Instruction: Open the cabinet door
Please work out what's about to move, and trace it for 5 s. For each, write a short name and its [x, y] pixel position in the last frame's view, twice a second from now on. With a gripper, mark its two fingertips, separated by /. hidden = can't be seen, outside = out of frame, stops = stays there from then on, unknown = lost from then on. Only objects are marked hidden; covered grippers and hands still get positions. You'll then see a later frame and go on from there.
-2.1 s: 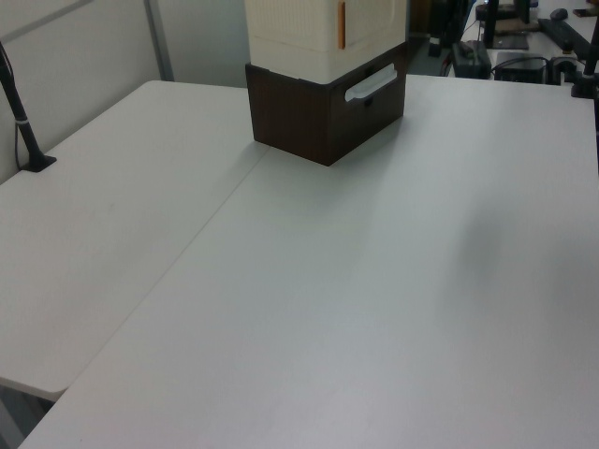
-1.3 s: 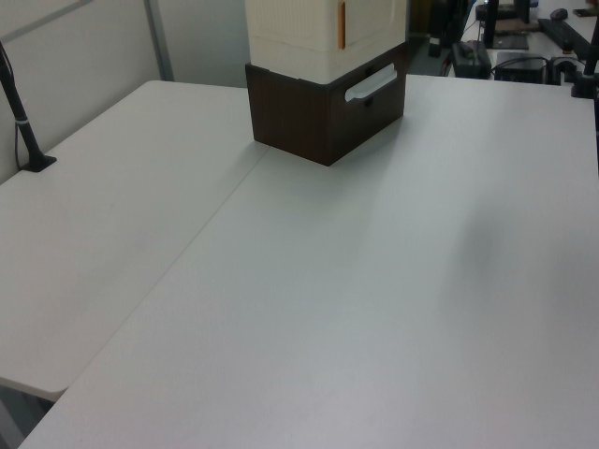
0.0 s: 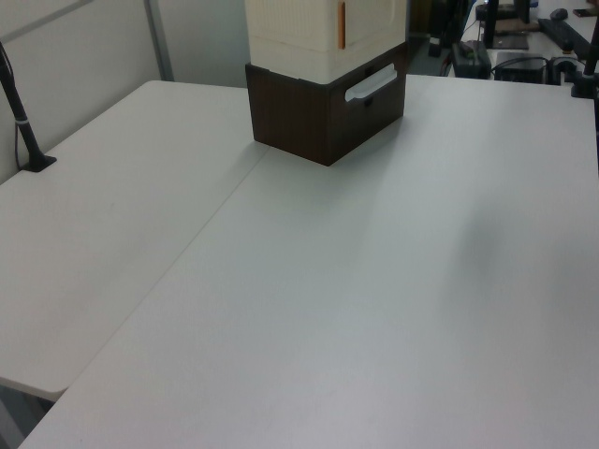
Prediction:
gripper: [451, 40]/[435, 54] [449, 40]/[436, 54] [452, 18]/[439, 30] [418, 0]/[408, 6] outside/[370, 5] [357, 3]/[344, 7] [354, 7]/[340, 12] [355, 4]/[342, 9] [349, 3]/[336, 7] [342, 8]/[339, 9] [343, 8]/[339, 10]

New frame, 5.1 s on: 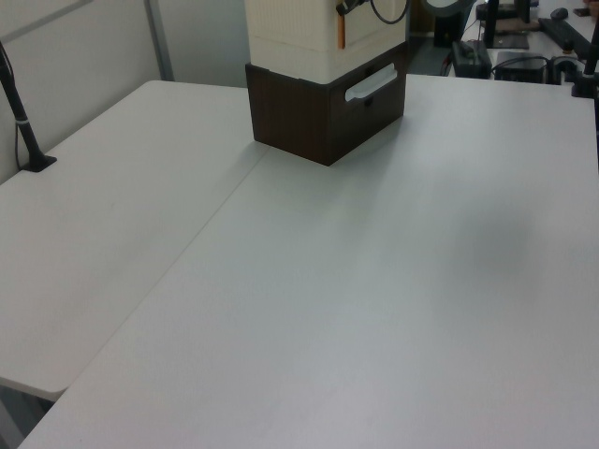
cream cabinet door with orange handle: [369, 13] [369, 13] [372, 13] [375, 14] [384, 15] [403, 15] [422, 14] [435, 12] [439, 11] stops
gripper: [343, 8]/[339, 10] [344, 9]/[341, 10] [353, 12]/[350, 13] [359, 12]/[356, 14] [386, 18]/[379, 21] [431, 15]/[416, 28] [464, 7]/[455, 23] outside/[481, 13] outside/[496, 2] outside outside/[458, 11]

